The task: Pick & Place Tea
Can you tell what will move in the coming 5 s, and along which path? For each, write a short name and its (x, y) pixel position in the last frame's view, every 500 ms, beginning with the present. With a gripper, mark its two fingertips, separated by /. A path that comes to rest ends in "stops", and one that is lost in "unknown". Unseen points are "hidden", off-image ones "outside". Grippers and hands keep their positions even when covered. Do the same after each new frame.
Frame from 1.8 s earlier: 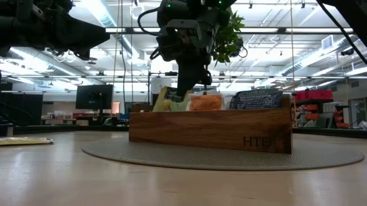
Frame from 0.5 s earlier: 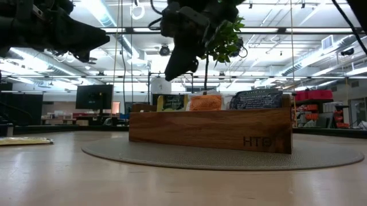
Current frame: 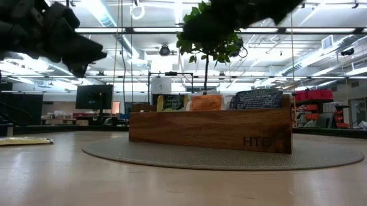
yellow-green lemon tea packet: (21, 141) (21, 141) (21, 141) (21, 141) (21, 141) (26, 141) (29, 141) (32, 142) (34, 143) (34, 142) (36, 140)
robot's left gripper: (106, 54)/(102, 47) (91, 71)/(87, 61) (61, 103)/(58, 98) (59, 116)/(57, 111) (44, 128)/(40, 122) (40, 150)/(36, 148) (42, 150)/(41, 151) (59, 133)/(59, 133) (64, 116)/(60, 114) (54, 146)/(40, 146) (51, 156)/(44, 159)
robot's right gripper: (182, 30)/(180, 37) (208, 41)/(206, 48) (213, 36)/(209, 43) (216, 40)/(211, 47) (221, 40)/(216, 47) (222, 44)/(218, 50) (221, 44)/(218, 50) (221, 44)/(218, 51) (222, 45)/(218, 51) (224, 50)/(220, 56) (225, 49)/(221, 56)

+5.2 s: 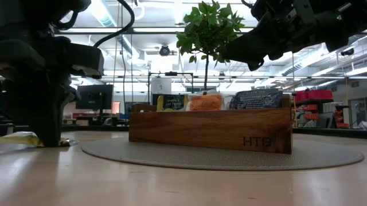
yellow-green lemon tea packet: (37, 140) (59, 124) (90, 93) (130, 27) (142, 15) (143, 12) (146, 11) (152, 17) (179, 36) (192, 59) (185, 52)
robot's left gripper: (47, 158)/(46, 158) (74, 124)/(73, 124) (104, 88)/(104, 88) (143, 1)/(143, 0) outside outside outside outside (163, 23)/(160, 18) (169, 32)/(168, 28) (174, 31)/(173, 25)
robot's right gripper: (226, 48)/(222, 55) (227, 50)/(222, 57) (231, 36)/(223, 41) (213, 9)/(205, 11) (183, 18)/(176, 16) (184, 6)/(176, 4) (178, 5)/(174, 4) (175, 6)/(175, 6) (201, 21)/(201, 21) (205, 43)/(205, 43) (199, 35)/(199, 35)

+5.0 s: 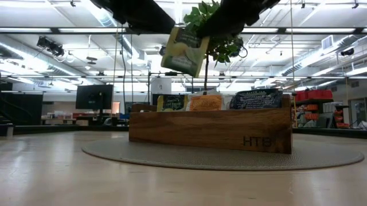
yellow-green lemon tea packet: (185, 52) (183, 50) (174, 55) (175, 42) (165, 54) (161, 74) (164, 79) (168, 95) (170, 108) (170, 113) (170, 113)
robot's left gripper: (174, 31)/(173, 25) (176, 33)/(175, 30) (168, 37)/(168, 37) (168, 14)/(168, 14) (154, 48)/(154, 48) (154, 61)/(154, 61) (155, 67)/(155, 67) (161, 79)/(161, 79) (163, 89)/(162, 89) (165, 94)/(163, 92) (158, 76)/(153, 69)
robot's right gripper: (199, 35)/(199, 35) (198, 32)/(198, 32) (208, 33)/(207, 37) (229, 25)/(225, 31) (242, 35)/(239, 41) (241, 34)/(238, 40) (239, 33)/(237, 39) (239, 33)/(237, 39) (239, 33)/(237, 39) (239, 33)/(237, 39) (239, 39)/(237, 45)

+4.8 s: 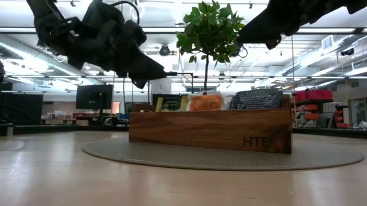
orange tea packet: hidden hidden hidden hidden hidden hidden (1, 152) (44, 126) (97, 93) (147, 68) (186, 60)
robot's left gripper: (166, 75)/(163, 69) (139, 77)/(132, 66) (101, 68)/(87, 51) (47, 75)/(17, 59) (5, 96)/outside outside outside (20, 137)/(19, 137) (84, 93)/(83, 93) (156, 47)/(156, 47) (186, 47)/(186, 47)
robot's right gripper: (239, 35)/(237, 41) (237, 42)/(235, 47) (237, 42)/(235, 47) (237, 42)/(235, 47) (238, 42)/(237, 48) (238, 43)/(237, 49) (238, 43)/(237, 49) (239, 45)/(237, 50) (234, 38)/(233, 44) stops

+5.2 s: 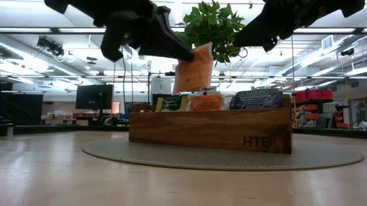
orange tea packet: (193, 70) (198, 83) (202, 93) (205, 102) (205, 106) stops
robot's left gripper: (191, 56)/(191, 56) (197, 76)/(197, 76) (200, 77)/(200, 77) (202, 94)/(202, 94) (203, 72)/(203, 75) (182, 66)/(181, 68) (78, 106)/(63, 102) outside outside outside outside
robot's right gripper: (235, 38)/(233, 44) (234, 40)/(233, 45) (235, 40)/(233, 45) (235, 41)/(234, 46) (236, 42)/(234, 47) (237, 46)/(235, 50) stops

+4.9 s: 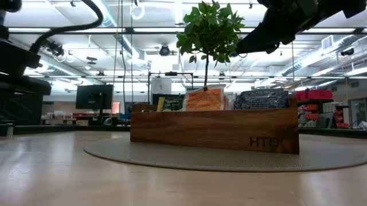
yellow-green lemon tea packet: hidden hidden hidden (104, 79) (157, 77) (166, 96) (169, 103) (170, 109) (168, 114) stops
robot's left gripper: outside outside (25, 122)/(25, 122) (127, 63)/(127, 64) (170, 66)/(170, 67) (178, 87)/(178, 87) (181, 88)/(181, 89) (182, 94)/(182, 96) (182, 91)/(179, 100) (177, 85)/(174, 95) (184, 42)/(182, 40)
robot's right gripper: (238, 47)/(236, 51) (238, 47)/(236, 51) (238, 48)/(237, 52) (236, 47)/(235, 51) (236, 48)/(235, 52) (238, 53)/(238, 56) (238, 54)/(238, 57) (239, 54)/(238, 57) (239, 55)/(239, 58) (239, 55)/(239, 58) (241, 58)/(240, 60)

